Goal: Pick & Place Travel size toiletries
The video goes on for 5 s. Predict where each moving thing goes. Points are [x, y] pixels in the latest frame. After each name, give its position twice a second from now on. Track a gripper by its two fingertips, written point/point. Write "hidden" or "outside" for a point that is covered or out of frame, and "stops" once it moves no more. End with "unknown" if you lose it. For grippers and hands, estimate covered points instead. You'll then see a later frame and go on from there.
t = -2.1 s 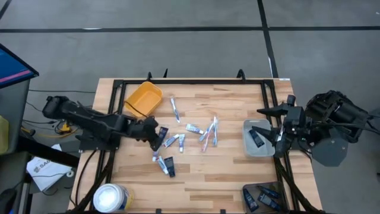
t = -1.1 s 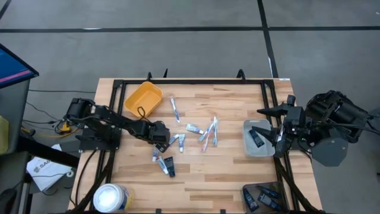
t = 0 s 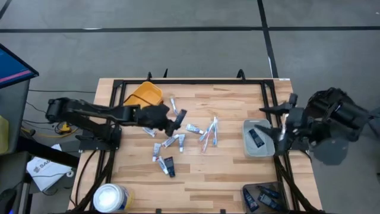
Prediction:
dark blue toiletry tube: [179, 119] [198, 123] [218, 128] [220, 135] [217, 145] [216, 147] [215, 148] [215, 149] [224, 154] [249, 172] [268, 192]
robot's left gripper: [178, 124]/[180, 126] [200, 124]/[202, 127] [217, 134]/[218, 136] [219, 141]/[219, 144] [215, 151]/[211, 154] [213, 154]/[209, 156] [212, 154]/[209, 156] [212, 155]/[208, 157] [210, 154]/[204, 157] [188, 171]/[180, 171] [179, 153]/[170, 154]
robot's right gripper: [256, 125]/[260, 110] [265, 116]/[267, 109] [256, 126]/[258, 121] [247, 126]/[253, 118] [237, 134]/[239, 121] [229, 141]/[227, 125] [222, 151]/[217, 135] [218, 147]/[217, 144] [225, 146]/[225, 146] [252, 170]/[252, 170] [267, 192]/[267, 192]

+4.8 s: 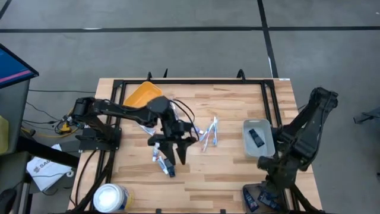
dark blue toiletry tube: [268, 192] hidden hidden [254, 191] [254, 191] [254, 191] [254, 191] [254, 191] [254, 191] [254, 191] hidden
dark blue toiletry tube: [256, 138] [256, 138] [256, 138] [256, 138] [256, 138] [256, 139] [257, 140] [255, 137] [253, 151] hidden hidden
robot's left gripper: [183, 164]/[175, 164] [167, 135]/[156, 137] [147, 110]/[136, 115] [158, 98]/[149, 103] stops
robot's right gripper: [267, 186]/[267, 186] [266, 196]/[267, 194] [253, 170]/[259, 164] [251, 135]/[260, 130] [248, 133]/[255, 127] [249, 138]/[256, 132] [251, 138]/[254, 136] [250, 136]/[252, 134] [241, 138]/[242, 137] [257, 193]/[257, 191] [264, 206]/[265, 203]

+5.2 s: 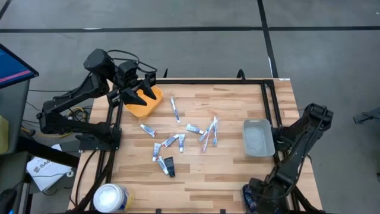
dark blue toiletry tube: [170, 166] [170, 166] [170, 166] [170, 166] hidden hidden hidden [175, 160] [173, 126] [169, 98] [176, 97]
robot's left gripper: [156, 98]/[147, 103] [160, 108]/[153, 111] [166, 155]/[160, 161] [170, 167]/[161, 175] [177, 173]/[169, 180] [178, 172]/[170, 178] [177, 172]/[173, 175] [185, 159]/[182, 164] [177, 106]/[177, 111] [172, 84]/[171, 84] [176, 83]/[175, 82]
robot's right gripper: [263, 205]/[264, 202] [260, 207]/[263, 198] [259, 206]/[262, 198] [258, 206]/[261, 197] [257, 205]/[260, 197] [257, 205]/[259, 197] [257, 205]/[259, 197] [254, 206]/[257, 199] [235, 183]/[236, 176] [210, 122]/[212, 115] [184, 113]/[190, 101]

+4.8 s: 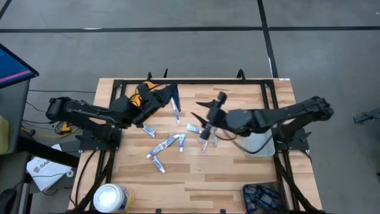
dark blue toiletry tube: [176, 97] [175, 97] [175, 97] [176, 99] [177, 100] [181, 100] [191, 104] [215, 119] hidden hidden hidden
robot's left gripper: [177, 84]/[176, 83] [175, 81]/[174, 81] [177, 83]/[175, 82] [179, 85]/[177, 85] [179, 86]/[177, 86] [180, 88]/[178, 88] [180, 90]/[178, 90] [181, 107]/[176, 112] [182, 117]/[177, 122] stops
robot's right gripper: [192, 112]/[197, 103] [179, 113]/[186, 100] [179, 110]/[186, 96] [176, 113]/[182, 98] [178, 111]/[184, 99] [183, 101]/[186, 97] [188, 103]/[188, 103] [227, 136]/[227, 136] [276, 200]/[276, 200] [280, 207]/[280, 207] [283, 207]/[283, 206]

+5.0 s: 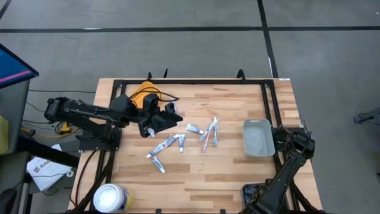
robot's left gripper: [183, 119]/[177, 124] [182, 124]/[176, 129] [171, 138]/[170, 145] [159, 140]/[161, 148] [153, 141]/[155, 149] [151, 141]/[154, 149] [154, 145]/[156, 153] [152, 148]/[154, 157] [147, 152]/[149, 161] stops
robot's right gripper: [283, 207]/[283, 206] [275, 209]/[275, 200] [253, 185]/[257, 175] [244, 172]/[248, 162] [243, 170]/[248, 161] stops

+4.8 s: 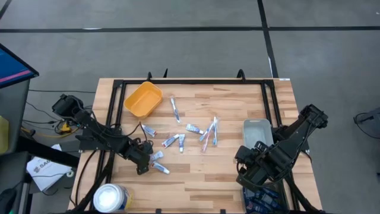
small white toothpaste tube: [154, 157] [154, 155] [158, 143] [162, 120] [150, 93] [149, 99] [148, 103] stops
robot's left gripper: [146, 154]/[149, 162] [147, 154]/[149, 159] [149, 160]/[150, 162] [157, 118]/[158, 120] [144, 97]/[146, 99] [143, 103]/[145, 104] [146, 103]/[151, 110] [155, 125]/[155, 134] [153, 128]/[154, 136] [154, 131]/[154, 135] [155, 132]/[155, 133]

